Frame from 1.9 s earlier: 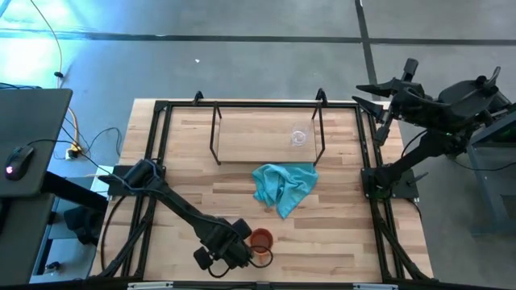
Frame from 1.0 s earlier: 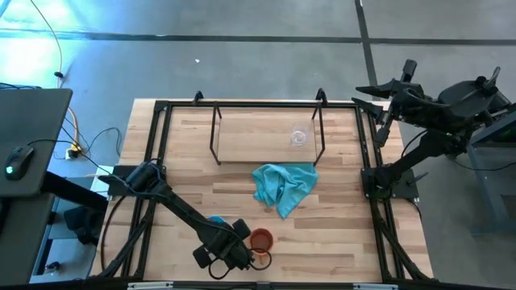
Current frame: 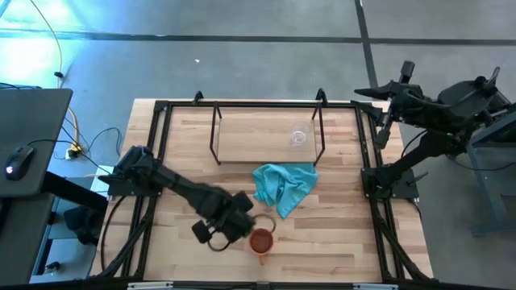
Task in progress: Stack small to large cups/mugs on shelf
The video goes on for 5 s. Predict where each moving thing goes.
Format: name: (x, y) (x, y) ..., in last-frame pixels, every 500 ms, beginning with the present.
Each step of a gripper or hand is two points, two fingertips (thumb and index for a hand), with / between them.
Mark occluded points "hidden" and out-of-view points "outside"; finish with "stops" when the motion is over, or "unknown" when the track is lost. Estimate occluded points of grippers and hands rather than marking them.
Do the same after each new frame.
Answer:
robot's left gripper: (230, 220)/(228, 221) (247, 191)/(245, 192) (255, 161)/(254, 162) (264, 151)/(262, 152) (267, 145)/(265, 146) (268, 146)/(266, 147) (267, 147)/(265, 148) (271, 149)/(270, 151) (268, 150)/(267, 151) (267, 148)/(266, 149) (269, 144)/(268, 145)
robot's right gripper: (350, 101)/(353, 93) (350, 106)/(353, 98) (350, 106)/(353, 98) (347, 111)/(350, 103) (345, 116)/(347, 108) (344, 121)/(345, 113) (342, 126)/(343, 118) (341, 128)/(342, 120) (340, 129)/(341, 121) (337, 132)/(338, 125) (337, 132)/(338, 125)

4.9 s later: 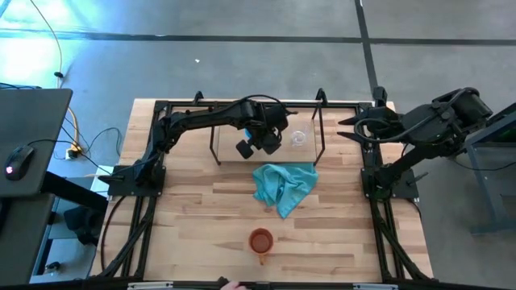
human hand: (236, 282)/(244, 288) (243, 280)/(251, 286) (244, 280)/(252, 287) (246, 281)/(254, 288) (247, 282)/(253, 288) (248, 281)/(254, 288) (246, 281)/(253, 288) (247, 283)/(252, 288) (245, 284)/(251, 288) outside outside
robot's left gripper: (268, 143)/(267, 144) (269, 148)/(267, 149) (270, 147)/(268, 149) (271, 151)/(269, 152) (270, 152)/(268, 153) (272, 151)/(269, 153) (272, 148)/(268, 151) (272, 150)/(268, 152) (273, 148)/(267, 152) (274, 145)/(268, 150) (287, 139)/(280, 145)

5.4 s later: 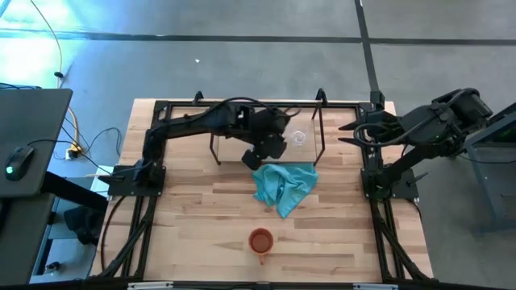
robot's left gripper: (282, 142)/(277, 150) (262, 173)/(258, 183) (238, 206)/(233, 216) (209, 218)/(202, 229) (180, 210)/(174, 223) (176, 208)/(171, 222) (179, 200)/(175, 214) (175, 189)/(172, 204) stops
robot's right gripper: (338, 138)/(338, 131) (335, 143)/(336, 136) (316, 185)/(315, 178) (298, 221)/(300, 214) (280, 253)/(283, 247) (269, 270)/(273, 266) (262, 275)/(269, 271) (258, 269)/(266, 265) (259, 264)/(267, 261) (258, 261)/(266, 257) (259, 255)/(263, 252)

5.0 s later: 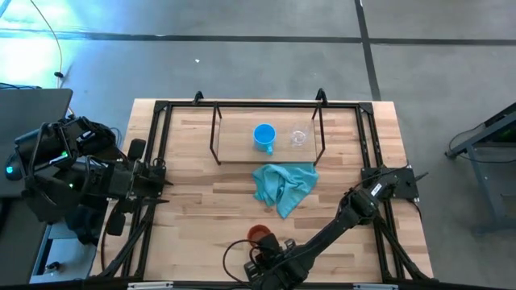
terracotta mug: (260, 239) (255, 231) (250, 222) (245, 213) (243, 201) (244, 181) (241, 157) (236, 142) (235, 133) (234, 134) hidden
robot's left gripper: (173, 186)/(170, 201) (173, 186)/(170, 201) (173, 186)/(170, 201) (173, 186)/(170, 201) (172, 188)/(169, 202) (171, 192)/(167, 206) (163, 197)/(159, 212) (167, 200)/(164, 214) (171, 196)/(170, 210) (171, 193)/(170, 206) (171, 189)/(171, 203)
robot's right gripper: (259, 255)/(263, 252) (260, 251)/(262, 250) (253, 239)/(255, 238) (249, 227)/(251, 227) (246, 217)/(247, 216) (248, 194)/(250, 194) (240, 173)/(241, 172) (234, 156)/(235, 156) (235, 146)/(236, 146) stops

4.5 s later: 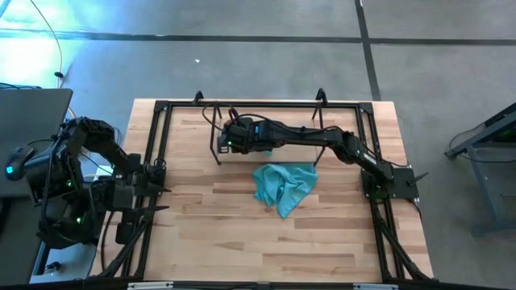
robot's left gripper: (171, 193)/(170, 206) (171, 189)/(171, 203) (171, 188)/(171, 202) (171, 188)/(171, 202) (171, 188)/(171, 202) (171, 188)/(171, 202) (171, 188)/(171, 202) (171, 189)/(170, 203) (171, 189)/(170, 203) (171, 181)/(172, 195) (164, 152)/(169, 165)
robot's right gripper: (235, 144)/(236, 144) (235, 143)/(236, 143) (232, 147)/(233, 147) (234, 147)/(235, 147) (234, 146)/(235, 146) (232, 146)/(235, 146) (231, 146)/(234, 146) (233, 147)/(237, 147) (230, 146)/(236, 146) (237, 128)/(244, 125) (265, 121)/(270, 113)

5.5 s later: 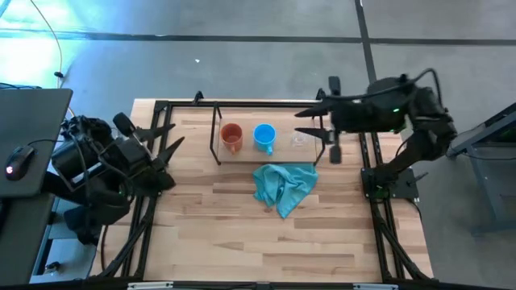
robot's left gripper: (176, 125)/(184, 136) (180, 130)/(187, 141) (202, 185)/(201, 200) (193, 218)/(186, 235) (171, 249)/(161, 264) (140, 273)/(127, 286) (137, 259)/(118, 272) (147, 248)/(129, 257) (142, 235)/(125, 244) (141, 206)/(127, 216) (137, 169)/(126, 180)
robot's right gripper: (294, 128)/(294, 117) (310, 129)/(309, 117) (310, 130)/(309, 117) (313, 139)/(310, 127) (326, 163)/(319, 151) (336, 173)/(326, 162) (352, 178)/(341, 166) (363, 196)/(351, 186) (356, 193)/(345, 183) (346, 189)/(336, 178) (334, 171)/(325, 160)

